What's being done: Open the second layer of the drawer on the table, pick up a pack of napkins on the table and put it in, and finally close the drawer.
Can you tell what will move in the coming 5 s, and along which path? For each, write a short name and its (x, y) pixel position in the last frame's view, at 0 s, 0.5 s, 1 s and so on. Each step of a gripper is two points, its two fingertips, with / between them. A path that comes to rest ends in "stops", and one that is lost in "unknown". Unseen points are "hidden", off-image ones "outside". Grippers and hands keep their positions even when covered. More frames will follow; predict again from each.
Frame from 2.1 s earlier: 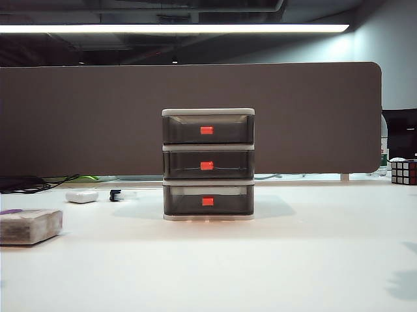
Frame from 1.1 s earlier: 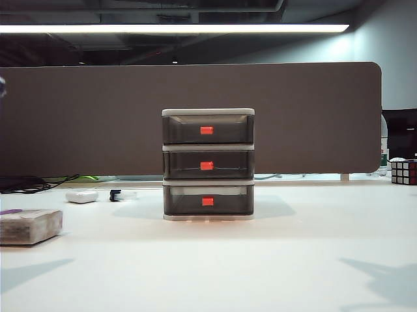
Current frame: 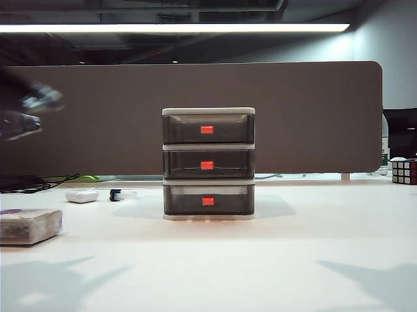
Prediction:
robot's left gripper: (37, 121)/(57, 98) (130, 163)/(156, 149) (177, 156)/(204, 141) (189, 144)/(220, 136) (184, 173)/(216, 170) (197, 169)/(229, 163) (192, 169)/(223, 163) (189, 172)/(216, 167) (201, 166)/(224, 162) (199, 170)/(221, 167) (195, 173)/(216, 171)
robot's right gripper: outside (403, 34)/(403, 34) (334, 57)/(334, 57) (297, 106)/(297, 106) (270, 102)/(270, 102) (258, 113)/(258, 113) (256, 107)/(256, 107) stops

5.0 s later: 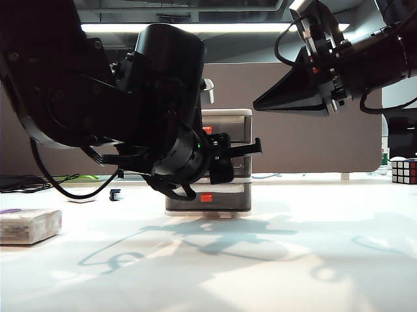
translucent second drawer with red handle: (208, 163) (208, 163) (208, 163) (209, 163) (210, 164) (212, 164) (209, 166) (201, 168) (199, 169) stops
robot's left gripper: (195, 173)/(216, 171) (196, 168)/(217, 164) (203, 167)/(210, 166) (206, 167)/(208, 166) (208, 167)/(210, 167) (218, 168)/(220, 167) (196, 169)/(199, 169) (187, 177)/(190, 176) (190, 177)/(193, 177) (192, 165)/(217, 156) outside/(37, 130)
robot's right gripper: (256, 105)/(256, 105) (256, 105)/(256, 105) (256, 105)/(256, 105) (229, 117)/(229, 117) (219, 126)/(219, 126) (223, 128)/(223, 128) (224, 128)/(224, 128) (224, 126)/(224, 126) (222, 126)/(222, 126) (222, 126)/(222, 126) (218, 124)/(218, 124)

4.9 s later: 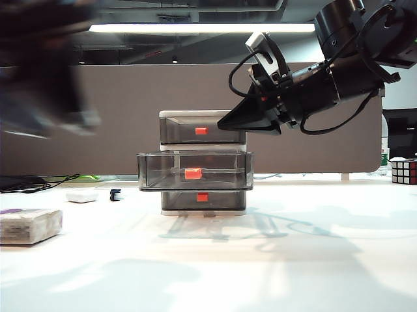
pack of napkins: (27, 227) (27, 227) (27, 226) (27, 225) (27, 222) (27, 224) (18, 226) (20, 226) (21, 222) (41, 177) (89, 105)
robot's left gripper: (45, 129)/(86, 126) outside/(10, 106) outside/(30, 163) outside/(55, 204) (2, 213)/(59, 218) (2, 204)/(56, 215) outside/(41, 217) outside/(41, 233) outside/(37, 231) (21, 192)/(59, 198) (74, 100)/(105, 94)
robot's right gripper: (219, 125)/(219, 125) (213, 124)/(213, 124) (211, 125)/(211, 125) (211, 126)/(211, 126) (211, 128)/(211, 128) (211, 130)/(211, 130) stops

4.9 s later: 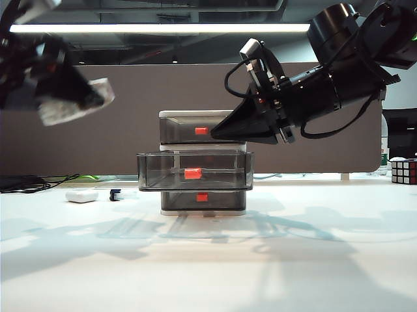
pack of napkins: (76, 102) (147, 116) (200, 153) (209, 172) (209, 172) (209, 172) (209, 170) (210, 167) (211, 164) stops
translucent second drawer with red handle: (197, 170) (197, 170) (197, 171) (197, 171) (197, 171) (197, 171) (198, 170) (200, 167) (202, 165) (204, 163) (206, 162)
robot's left gripper: (66, 110)/(98, 105) (144, 109)/(173, 101) (178, 137)/(215, 134) (162, 94)/(192, 85) (112, 157)/(113, 157) (170, 208)/(171, 207) (181, 190)/(182, 190) (182, 172)/(183, 172) (180, 166)/(181, 166) (177, 148)/(178, 148) (175, 141)/(176, 141)
robot's right gripper: (212, 134)/(212, 134) (212, 114)/(212, 114) (221, 82)/(221, 82) (221, 82)/(221, 82) (205, 67)/(205, 67) (186, 88)/(186, 88) (193, 103)/(193, 103) (198, 109)/(198, 109) (200, 112)/(200, 112) stops

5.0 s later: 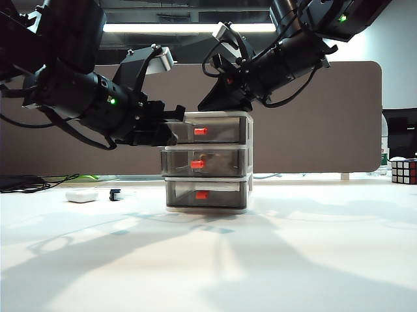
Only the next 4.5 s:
robot's left gripper: (175, 141)/(176, 141) (185, 144)/(186, 144) (192, 160)/(193, 160) (169, 130)/(170, 130) (36, 51)/(38, 51) outside outside outside outside outside
robot's right gripper: (201, 114)/(201, 114) (201, 114)/(201, 114) (202, 114)/(202, 114) (206, 103)/(206, 103) outside outside outside outside outside outside

